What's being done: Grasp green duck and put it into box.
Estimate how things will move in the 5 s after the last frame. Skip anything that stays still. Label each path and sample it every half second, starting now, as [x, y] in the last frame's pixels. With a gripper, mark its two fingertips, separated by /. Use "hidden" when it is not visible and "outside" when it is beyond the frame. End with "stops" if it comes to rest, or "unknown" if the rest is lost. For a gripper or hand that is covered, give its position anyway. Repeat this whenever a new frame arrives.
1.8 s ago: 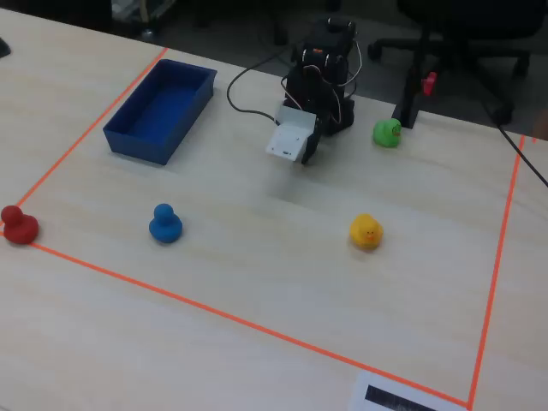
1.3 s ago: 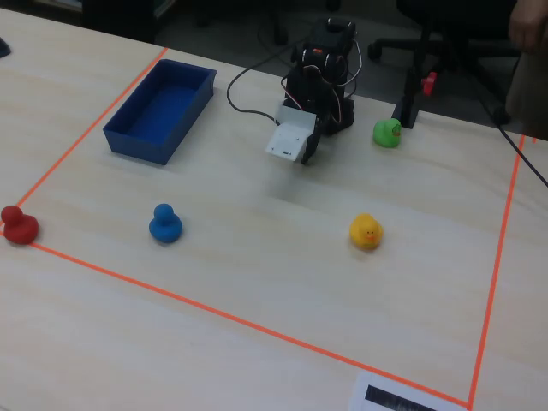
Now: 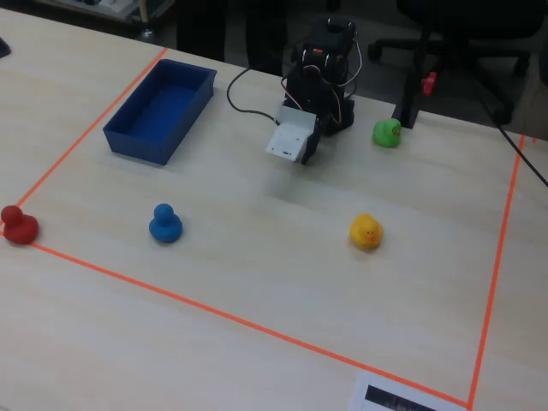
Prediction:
green duck: [387, 133] [387, 133] [387, 133] [387, 133] [387, 133] [387, 133] [387, 133] [387, 133] [387, 133] [387, 133] [383, 146]
gripper: [296, 164]/[299, 165] [296, 164]/[299, 165] [297, 164]/[297, 164] [330, 172]/[344, 171] [380, 139]/[415, 137] [377, 121]/[420, 130] [387, 126]/[421, 121] [384, 135]/[418, 131] [374, 139]/[407, 138] [370, 137]/[394, 136] [380, 140]/[386, 139]

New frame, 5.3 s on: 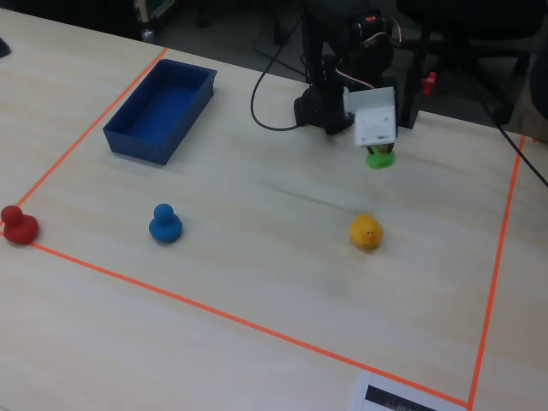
green duck: [380, 154] [239, 126] [144, 39] [156, 56] [161, 79] [153, 99] [146, 116] stops
gripper: [379, 156]/[386, 155] [244, 134]/[248, 136] [145, 41]/[142, 43] [153, 53]/[150, 56] [167, 79]/[165, 82] [154, 90]/[152, 93] [150, 97]/[146, 105] [126, 87]/[126, 87] [287, 135]/[287, 135] [297, 153]/[297, 153] [296, 161]/[296, 161]

